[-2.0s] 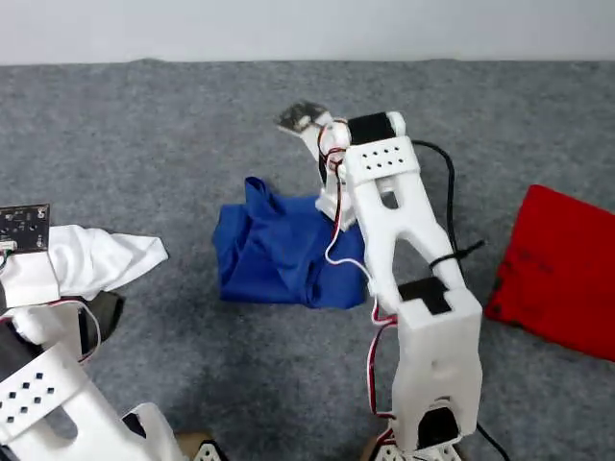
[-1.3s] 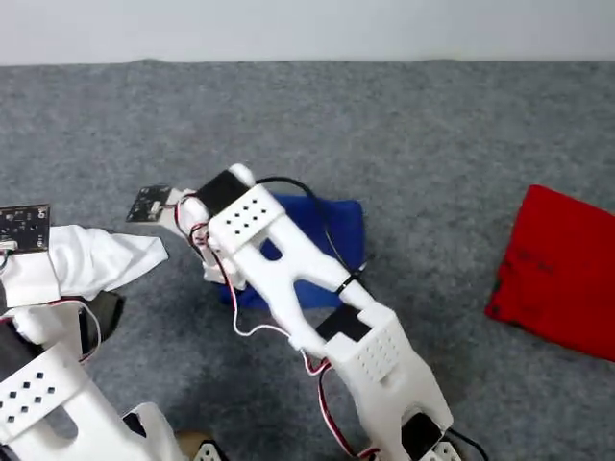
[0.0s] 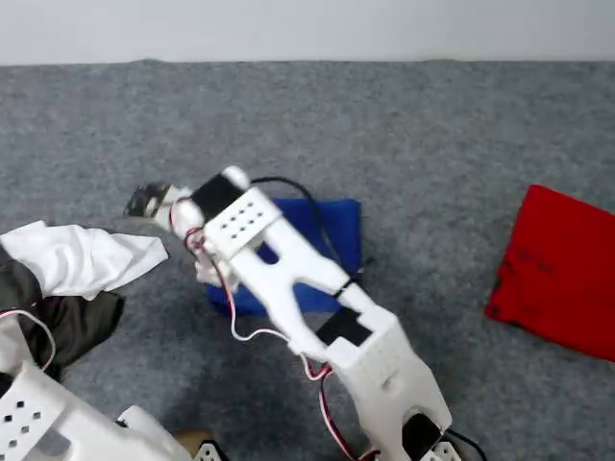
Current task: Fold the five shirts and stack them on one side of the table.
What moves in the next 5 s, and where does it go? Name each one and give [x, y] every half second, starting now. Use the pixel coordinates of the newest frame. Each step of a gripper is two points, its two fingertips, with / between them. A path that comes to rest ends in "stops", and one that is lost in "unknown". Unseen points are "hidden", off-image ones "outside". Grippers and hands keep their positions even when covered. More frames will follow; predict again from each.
right gripper: [228, 274]/[234, 264] [236, 274]/[242, 265] [244, 275]/[251, 265] [253, 276]/[259, 266] [241, 284]/[247, 274] [229, 292]/[235, 283] [228, 291]/[234, 281] [230, 287]/[236, 277] [231, 281]/[238, 271] [260, 273]/[268, 264] [321, 285]/[332, 278]

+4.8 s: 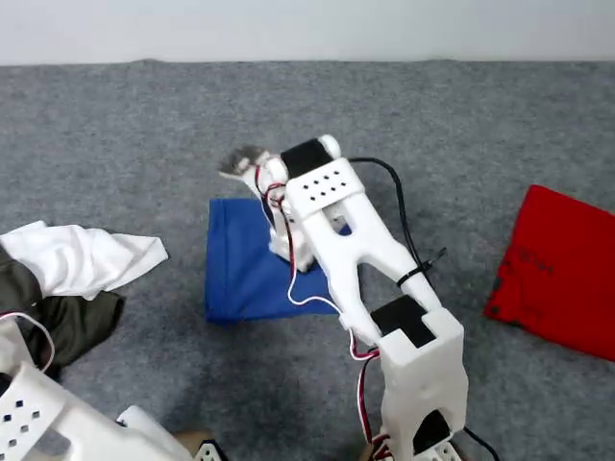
blue shirt: [283, 258] [283, 258] [283, 258] [283, 258] [283, 258] [283, 258] [283, 258] [283, 257] [333, 272] [361, 256] [388, 240]
left gripper: [13, 351]/[3, 361] [21, 345]/[9, 354] [35, 335]/[22, 343] [37, 335]/[24, 343] [39, 335]/[27, 343] [45, 333]/[32, 339] [50, 330]/[37, 336] stops
right gripper: [304, 268]/[313, 260] [339, 295]/[350, 288] [337, 262]/[350, 255] [326, 273]/[360, 267] [301, 271]/[365, 275] [308, 272]/[378, 276] [313, 274]/[386, 280] [322, 268]/[340, 269] [379, 271]/[392, 269] [404, 249]/[422, 239] [429, 227]/[452, 208]

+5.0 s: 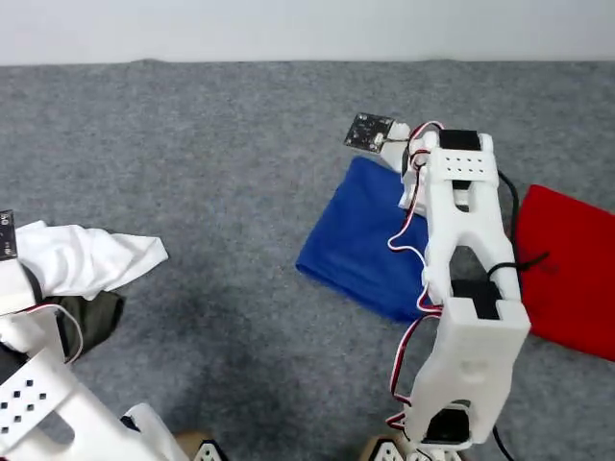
blue shirt: [388, 240] [388, 240] [388, 240] [388, 240] [387, 239] [385, 238] [420, 234] [491, 229] [546, 224] [555, 240] [548, 239]
right gripper: [429, 227]/[452, 208] [417, 226]/[455, 219] [405, 225]/[459, 229] [395, 228]/[456, 241] [387, 236]/[444, 255] [394, 239]/[423, 249] [432, 231]/[446, 235] [500, 223]/[512, 226] [553, 224]/[565, 229] [565, 239]/[578, 244] [558, 237]/[570, 241]

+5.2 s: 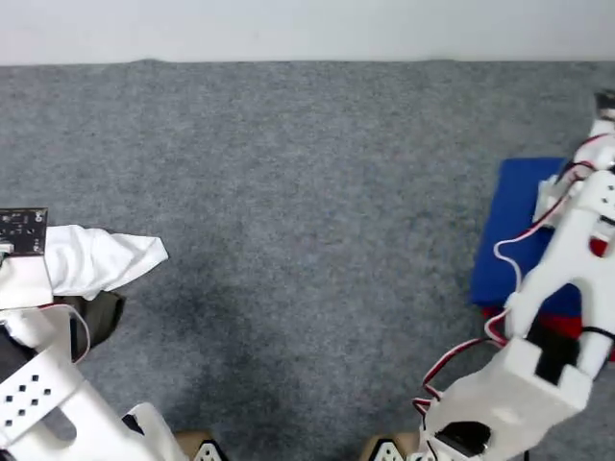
blue shirt: [544, 237] [559, 255] [578, 264] [582, 270] stops
left gripper: [56, 327]/[42, 329] [59, 328]/[45, 331] [59, 328]/[45, 331] [59, 328]/[45, 331] [59, 328]/[45, 331] [59, 328]/[45, 331] [59, 328]/[45, 331] [60, 330]/[42, 328] [62, 335]/[34, 320] [42, 364]/[8, 336] [24, 381]/[3, 359]
right gripper: [553, 234]/[566, 238] [577, 255]/[588, 261] [595, 271]/[606, 278] [599, 274]/[613, 287] [595, 267]/[612, 281] [590, 266]/[610, 280] [585, 266]/[607, 278] [570, 267]/[594, 278] [538, 271]/[567, 278] [500, 300]/[531, 303] [494, 317]/[526, 319]

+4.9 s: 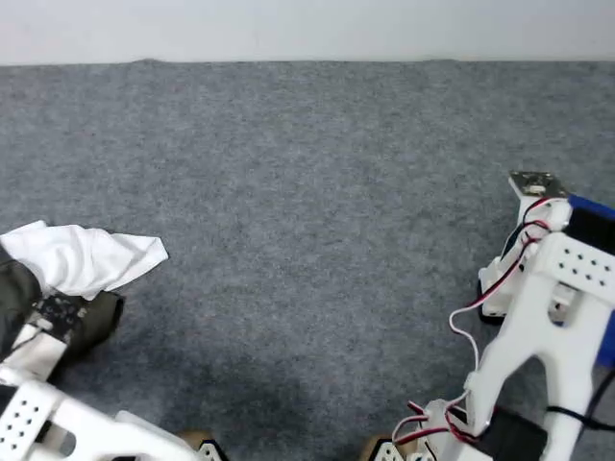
dark olive shirt with white print: [43, 317] [43, 317] [19, 325] [115, 305] [211, 285] [283, 268] [272, 266] [271, 266] [270, 266] [272, 263] [295, 249]
left gripper: [26, 381]/[2, 357] [17, 377]/[7, 368] outside outside outside [208, 263]/[194, 253] [150, 278]/[125, 265] [104, 295]/[77, 290] [104, 298]/[79, 292] [111, 296]/[86, 290] [145, 290]/[124, 282]
right gripper: [494, 317]/[526, 319] [496, 317]/[527, 318] [496, 317]/[527, 318] [493, 317]/[523, 317] [490, 317]/[520, 316] [472, 316]/[501, 312] [394, 313]/[421, 295] [331, 309]/[357, 277] [312, 299]/[339, 267] [324, 276]/[334, 267] [390, 217]/[400, 211]

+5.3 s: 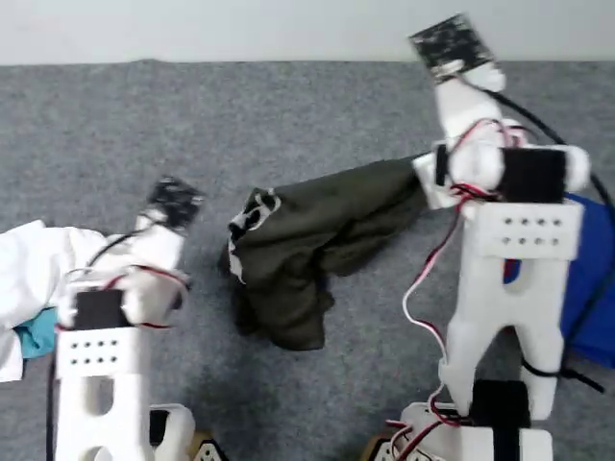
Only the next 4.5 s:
dark olive shirt with white print: [309, 240] [316, 237] [322, 243] [324, 246] [324, 249] [324, 251] [324, 253] [324, 253] [324, 252] [335, 242]
left gripper: [166, 286]/[147, 277] [266, 290]/[249, 274] [313, 312]/[298, 287] [326, 323]/[311, 295] [334, 331]/[319, 301] [339, 344]/[323, 310] [338, 363]/[324, 324] [333, 354]/[319, 318] [328, 343]/[319, 323] [317, 298]/[311, 288]
right gripper: [430, 182]/[440, 177] [447, 180]/[457, 174] [448, 182]/[457, 176] [448, 182]/[457, 177] [448, 182]/[457, 177] [448, 182]/[457, 177] [448, 182]/[457, 177] [448, 182]/[457, 177] [450, 182]/[459, 177] [467, 184]/[477, 178]

